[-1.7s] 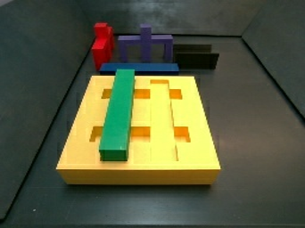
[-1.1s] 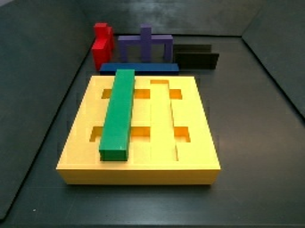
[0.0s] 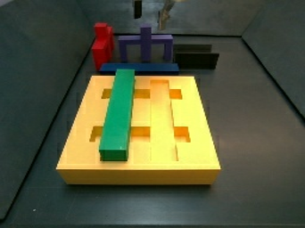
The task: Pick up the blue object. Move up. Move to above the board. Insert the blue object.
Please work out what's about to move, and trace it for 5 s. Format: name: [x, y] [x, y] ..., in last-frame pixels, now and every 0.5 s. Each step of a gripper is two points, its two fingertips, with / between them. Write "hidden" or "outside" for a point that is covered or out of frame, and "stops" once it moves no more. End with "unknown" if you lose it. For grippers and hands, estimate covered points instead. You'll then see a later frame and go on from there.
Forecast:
blue rectangular bar: [139, 72] [139, 72] [139, 72] [139, 72] [139, 72] [139, 71] [140, 71] [140, 72] [141, 71] [141, 69] [141, 39]
robot gripper: [137, 18]/[162, 30] [142, 31]/[156, 44] [146, 44]/[150, 59] [143, 55]/[143, 70] [137, 62]/[135, 77] [133, 66]/[131, 78] [132, 68]/[130, 79] [131, 70]/[130, 79] [134, 70]/[132, 78] [133, 68]/[131, 76] [134, 39]/[132, 46]

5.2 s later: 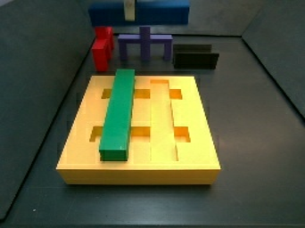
blue rectangular bar: [139, 13] hidden hidden hidden hidden hidden hidden [145, 13] [155, 43] [162, 71] [168, 91]
robot gripper: [131, 14]/[130, 20] outside outside outside outside outside outside outside [138, 41]/[173, 41] [145, 74]/[177, 74] [153, 96]/[182, 96]

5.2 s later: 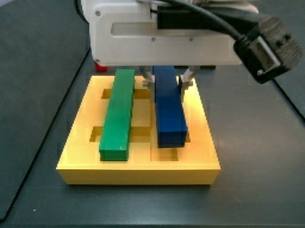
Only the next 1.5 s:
blue rectangular bar: [168, 98] [165, 107] [164, 110] [163, 114]
robot gripper: [153, 102]/[182, 102] [151, 111]/[178, 111] [150, 114]/[178, 114] [150, 117]/[177, 117]

